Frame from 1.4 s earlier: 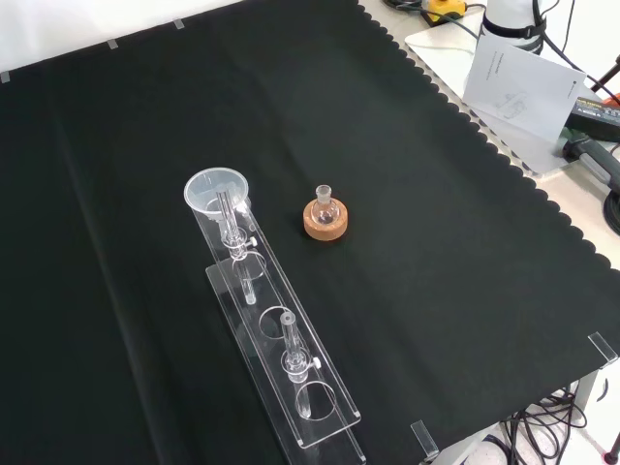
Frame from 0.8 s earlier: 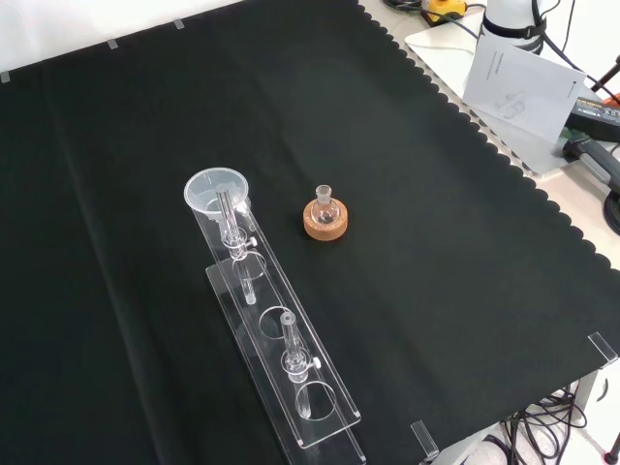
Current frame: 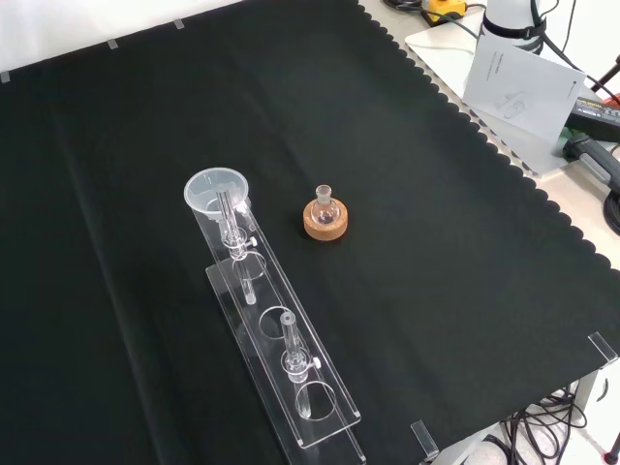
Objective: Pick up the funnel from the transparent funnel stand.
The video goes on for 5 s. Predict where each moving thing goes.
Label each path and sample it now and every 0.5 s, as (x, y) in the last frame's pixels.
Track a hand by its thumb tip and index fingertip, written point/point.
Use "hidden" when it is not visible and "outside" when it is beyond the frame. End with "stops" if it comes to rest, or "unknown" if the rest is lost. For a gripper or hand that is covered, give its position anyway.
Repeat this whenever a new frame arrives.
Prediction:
five-fingered robot hand: outside outside (240, 24)/(167, 7) (267, 78)/(177, 65) (264, 114)/(168, 107) (265, 140)/(165, 134) (271, 159)/(168, 157) (272, 175)/(168, 176) (270, 183)/(168, 187) (272, 190)/(171, 196) (276, 198)/(174, 203)

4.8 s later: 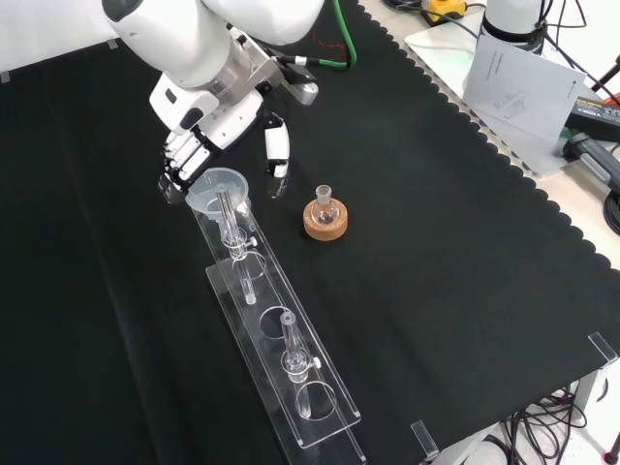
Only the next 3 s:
translucent plastic funnel: (217, 198) (217, 198) (217, 198) (224, 195) (230, 167) (234, 133) (237, 112)
five-fingered robot hand: (276, 197)/(173, 201) (273, 199)/(172, 203) (271, 206)/(171, 212) (268, 207)/(184, 215) (270, 183)/(190, 184) (274, 153)/(193, 145) (276, 135)/(195, 122)

